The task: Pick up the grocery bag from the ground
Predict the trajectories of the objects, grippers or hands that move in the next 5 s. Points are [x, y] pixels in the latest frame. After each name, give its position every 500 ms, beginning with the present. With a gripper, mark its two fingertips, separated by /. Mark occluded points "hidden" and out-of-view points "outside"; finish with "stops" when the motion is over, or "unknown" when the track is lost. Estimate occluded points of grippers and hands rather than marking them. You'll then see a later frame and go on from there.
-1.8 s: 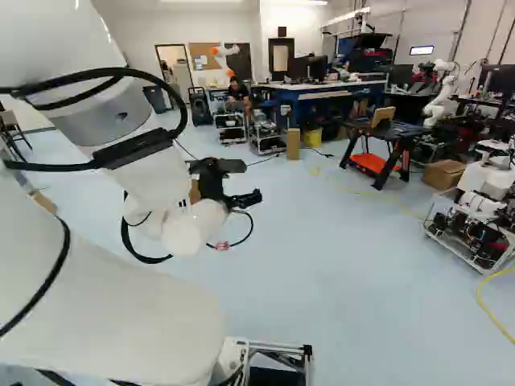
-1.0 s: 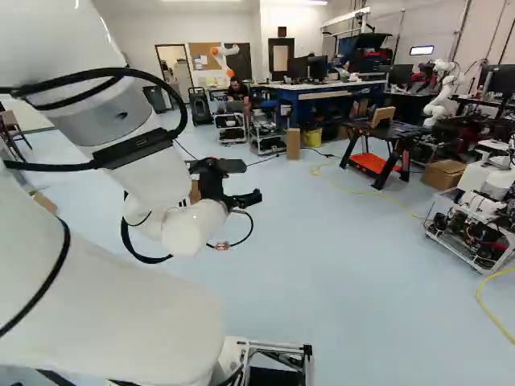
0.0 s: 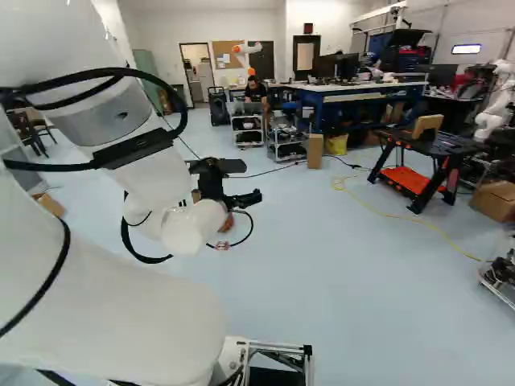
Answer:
brown paper grocery bag: [213, 211] [246, 222] [255, 239] [262, 257] [263, 280] [263, 298] stops
robot's right gripper: [222, 191]/[258, 191] [222, 191]/[258, 191] [222, 191]/[258, 191] [222, 191]/[258, 191] [222, 191]/[258, 191] [224, 188]/[259, 188] [229, 200]/[261, 201] [234, 216]/[266, 218] [240, 228]/[269, 230] [242, 236]/[270, 239] [243, 249]/[271, 245]

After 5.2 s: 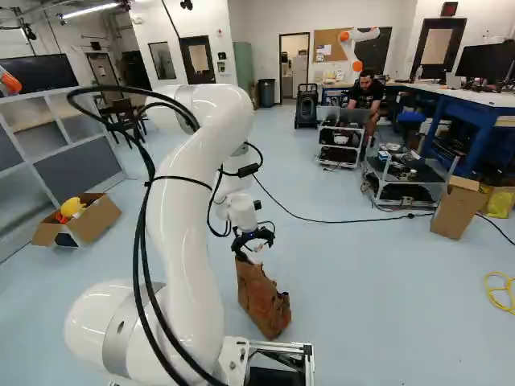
brown paper grocery bag: [263, 298] [263, 298] [263, 298] [263, 298] [263, 298] [264, 297] [265, 291] [266, 285] [266, 279] [265, 272] [263, 264]
robot's right gripper: [244, 255]/[270, 246] [249, 268]/[270, 253] [253, 278]/[272, 261] [255, 286]/[274, 269] [256, 289]/[273, 273] [264, 284]/[266, 282] [265, 278]/[265, 277] [265, 271]/[266, 271] [266, 265]/[266, 265] [265, 259]/[265, 259] [263, 253]/[264, 253]

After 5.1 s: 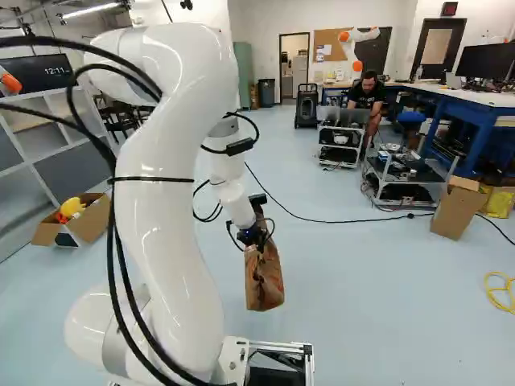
brown paper grocery bag: [263, 263] [262, 252] [261, 241] [261, 233] [261, 232] [263, 231] [267, 227] [268, 220] [264, 209] [255, 202] [247, 198]
robot's right gripper: [263, 252]/[264, 252] [262, 244]/[262, 244] [262, 234]/[263, 234] [262, 226]/[262, 226] [262, 225]/[263, 226] [264, 224]/[265, 224] [267, 221]/[268, 221] [268, 213]/[269, 213] [262, 202]/[263, 202] [253, 195]/[253, 195] [245, 191]/[246, 191]

